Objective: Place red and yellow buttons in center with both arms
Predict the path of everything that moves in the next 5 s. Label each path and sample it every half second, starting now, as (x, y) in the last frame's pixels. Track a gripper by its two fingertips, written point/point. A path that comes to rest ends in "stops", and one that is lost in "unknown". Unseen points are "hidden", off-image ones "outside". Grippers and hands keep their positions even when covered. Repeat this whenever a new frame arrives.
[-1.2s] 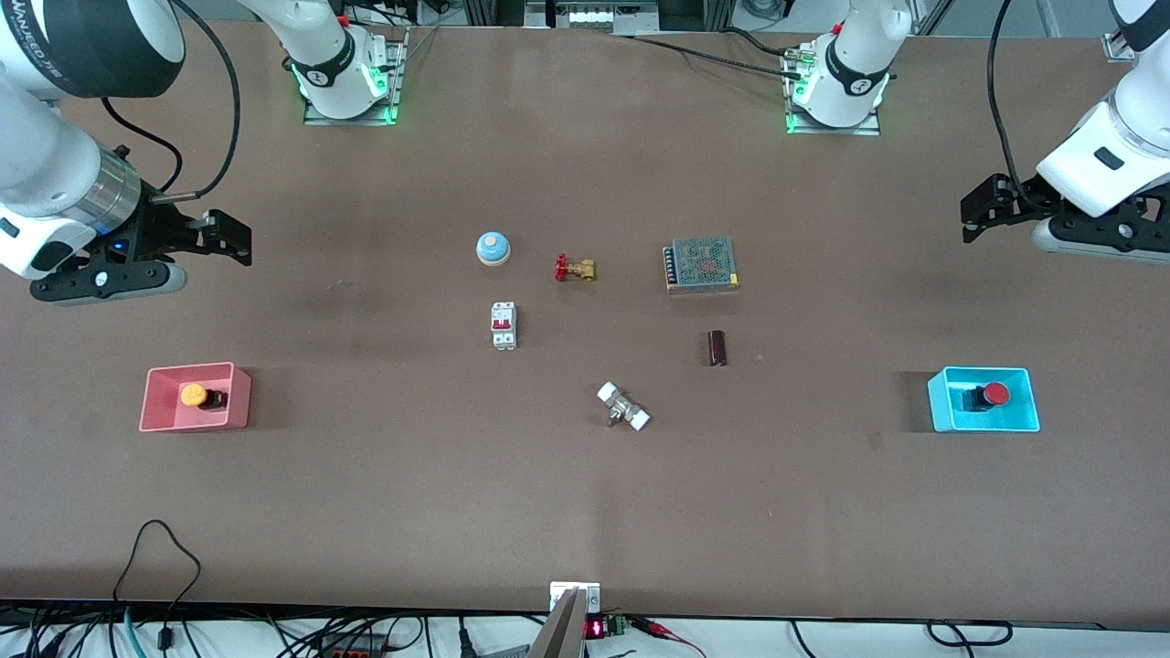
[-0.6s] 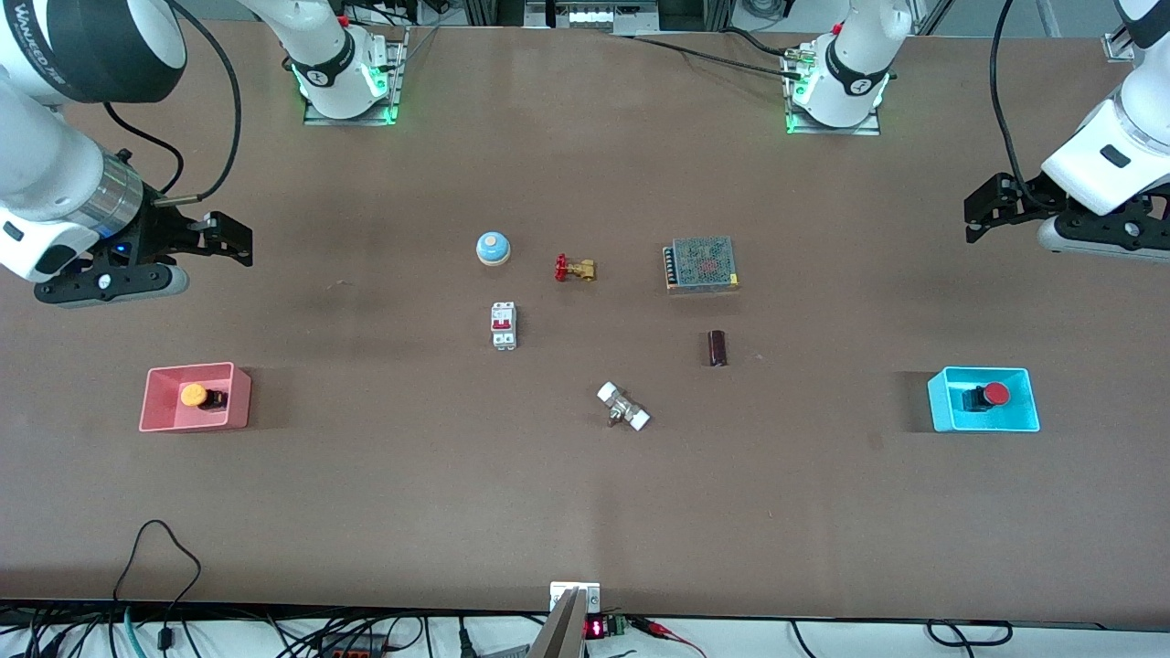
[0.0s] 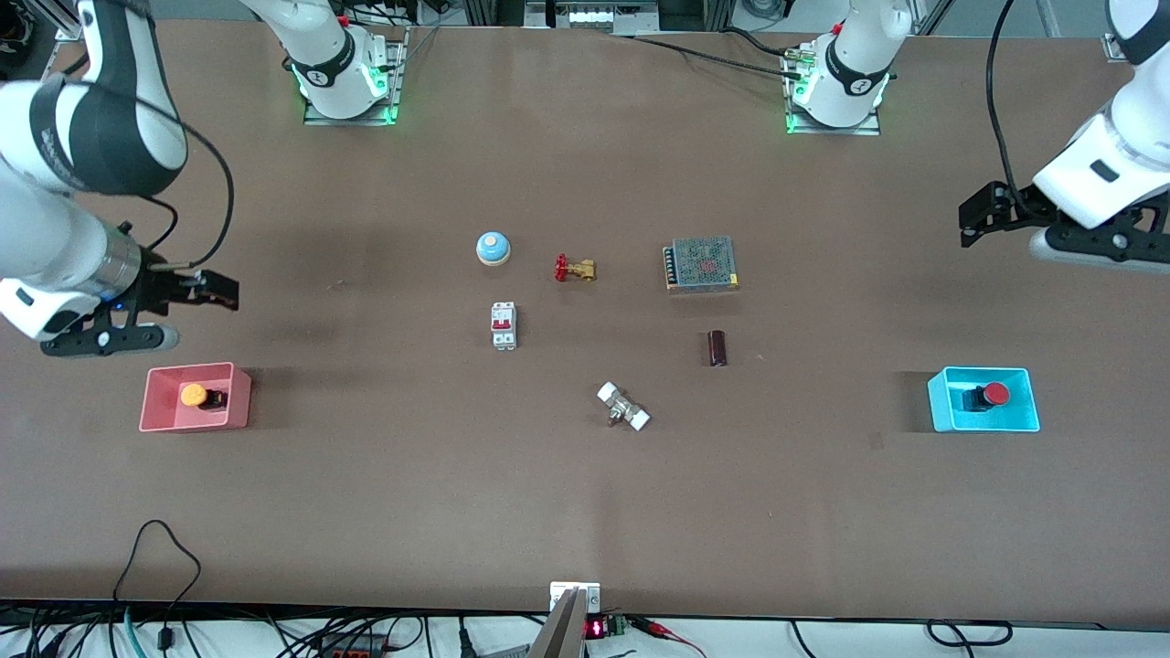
yellow push button: (201, 397) (201, 397) (201, 397) (201, 397) (201, 397) (201, 397) (201, 397) (201, 397) (200, 383) (265, 364) (366, 345)
red push button: (989, 397) (989, 397) (989, 397) (989, 397) (989, 397) (989, 397) (989, 397) (989, 397) (1021, 392) (971, 380) (867, 367)
robot's left gripper: (965, 242)/(1041, 251) (991, 312)/(1057, 312) (986, 403)/(1041, 401) (976, 415)/(1028, 413) (965, 400)/(1013, 399) (970, 405)/(1014, 404) (972, 404)/(1001, 405) (975, 404)/(994, 404) (1002, 407)/(1022, 408) (993, 385)/(1016, 387) (856, 368)/(877, 369)
robot's right gripper: (168, 310)/(232, 305) (146, 363)/(208, 356) (153, 393)/(211, 387) (154, 402)/(210, 394) (162, 405)/(216, 398) (166, 403)/(219, 396) (174, 402)/(217, 396) (186, 402)/(208, 398) (182, 390)/(205, 385) (233, 359)/(256, 355) (353, 346)/(375, 343)

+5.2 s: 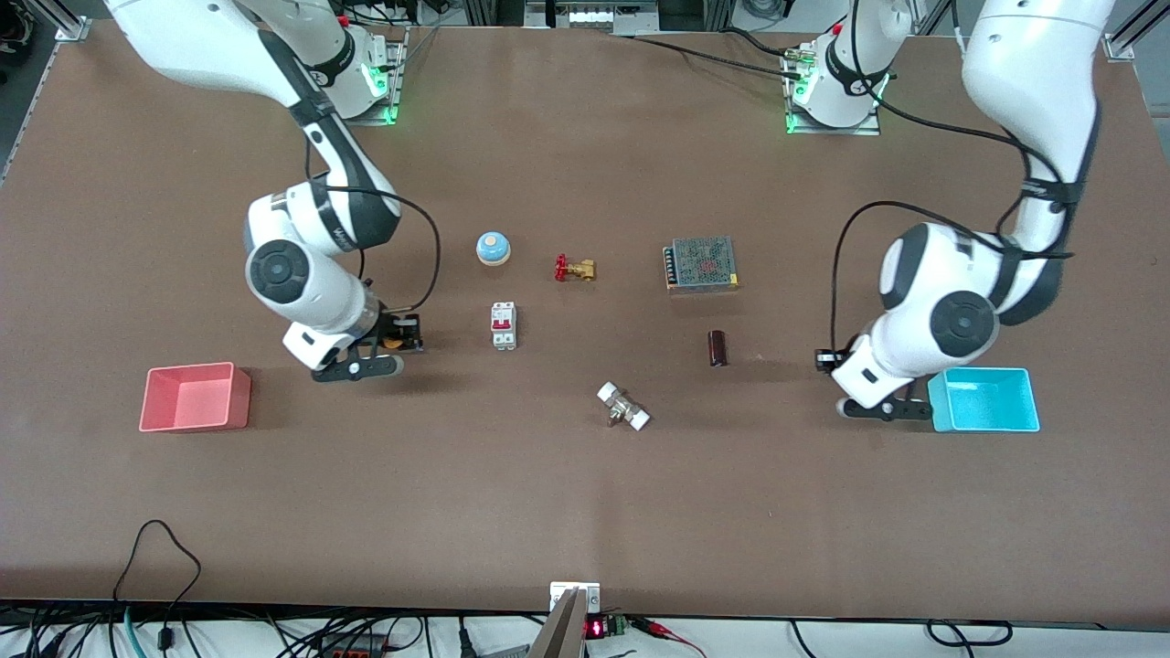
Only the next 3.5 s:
red push button: (830, 362) (801, 347) stops
robot's left gripper: (826, 368)/(845, 368) (785, 353)/(804, 353) (788, 356)/(837, 353) (864, 318)/(927, 316) (945, 287)/(1017, 291) (996, 272)/(1073, 280) (982, 256)/(1058, 265) (978, 256)/(1054, 265)
robot's right gripper: (387, 342)/(408, 340) (398, 342)/(419, 339) (398, 343)/(418, 339) (386, 344)/(426, 337) (380, 358)/(430, 352) (276, 336)/(335, 325) (156, 289)/(227, 281) (152, 284)/(224, 275)

